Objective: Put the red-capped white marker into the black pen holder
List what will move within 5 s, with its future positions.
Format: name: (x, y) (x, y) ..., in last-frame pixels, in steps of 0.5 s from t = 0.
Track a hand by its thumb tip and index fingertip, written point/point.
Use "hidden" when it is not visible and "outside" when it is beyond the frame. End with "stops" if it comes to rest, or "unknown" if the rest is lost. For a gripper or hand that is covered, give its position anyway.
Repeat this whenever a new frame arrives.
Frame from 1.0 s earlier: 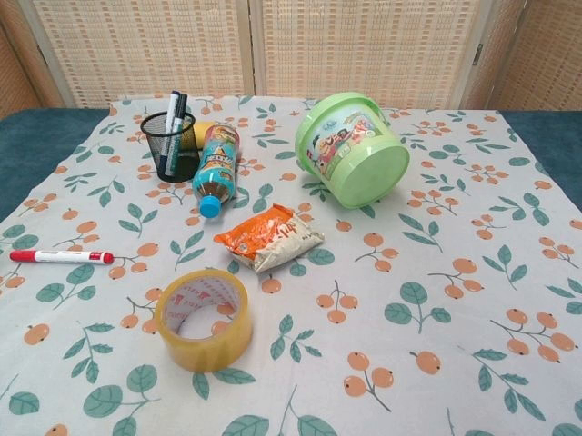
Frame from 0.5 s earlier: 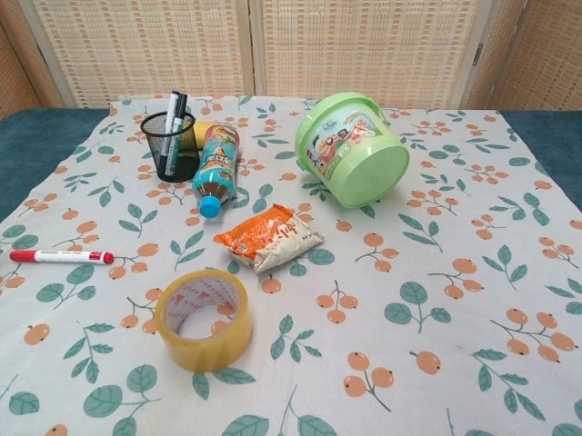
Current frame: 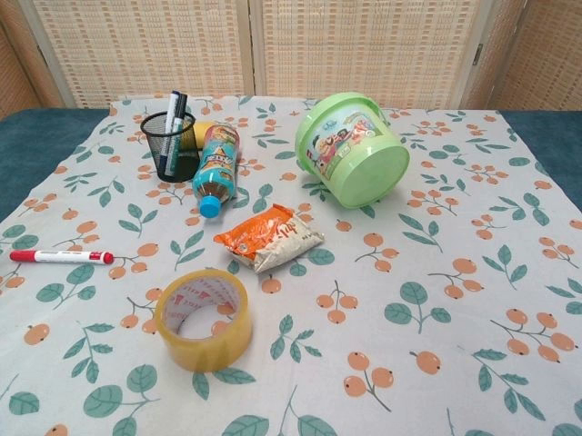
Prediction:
red-capped white marker: (62, 257) (62, 257) (62, 257) (62, 257) (62, 259) (57, 248) (44, 217) (42, 108) (109, 41) (182, 59) (187, 89)
five-fingered robot hand: outside (0, 216)/(15, 170) (44, 234)/(75, 194) (78, 253)/(109, 227) (85, 265)/(102, 251) (82, 257)/(91, 246) (72, 223)/(77, 209) (68, 104)/(66, 86) (123, 22)/(119, 6) (188, 32)/(189, 21) (195, 67)/(198, 59)

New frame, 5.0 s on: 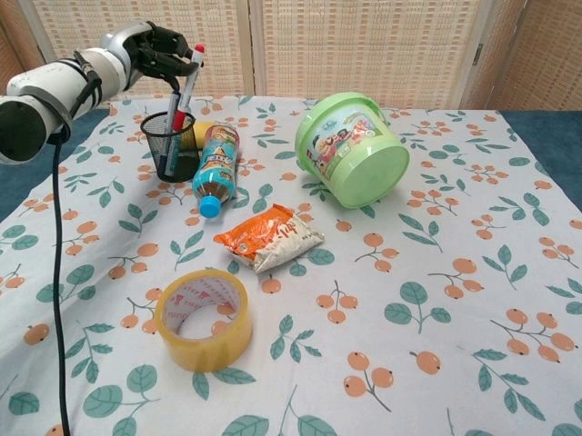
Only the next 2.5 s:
red-capped white marker: (187, 89) (166, 88) (181, 124) (177, 129) stops
five-fingered robot hand: (195, 67)/(198, 59) (175, 68)/(177, 60) (169, 52)/(180, 44) (68, 16)/(66, 7) outside outside

